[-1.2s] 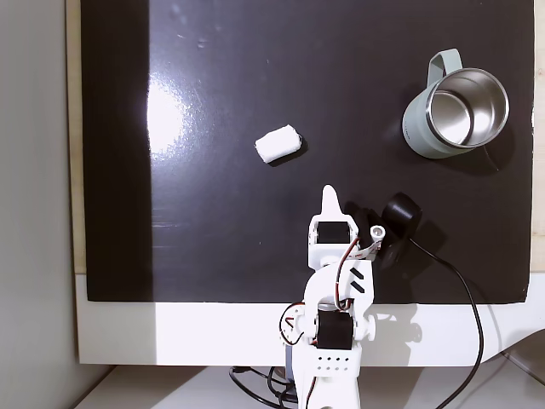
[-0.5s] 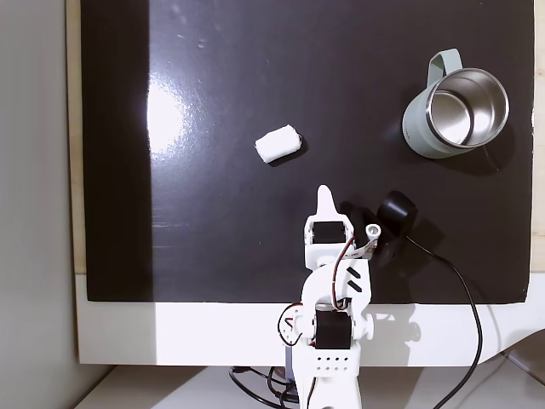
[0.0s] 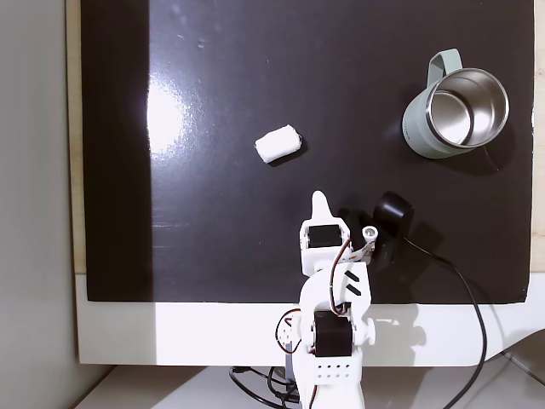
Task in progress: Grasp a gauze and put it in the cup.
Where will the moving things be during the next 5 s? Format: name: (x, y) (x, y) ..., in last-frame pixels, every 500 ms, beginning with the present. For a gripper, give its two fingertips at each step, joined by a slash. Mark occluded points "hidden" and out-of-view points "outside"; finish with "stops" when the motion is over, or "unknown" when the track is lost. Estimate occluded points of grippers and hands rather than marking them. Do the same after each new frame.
gripper: (323, 193)/(323, 193) (319, 169)/(318, 167) (299, 174)/(292, 141) (283, 173)/(270, 134) (282, 173)/(271, 139) (278, 171)/(276, 166) (276, 165)/(275, 159) (314, 144)/(313, 137) (447, 142)/(452, 135) (463, 116)/(468, 109) (460, 100)/(464, 92)

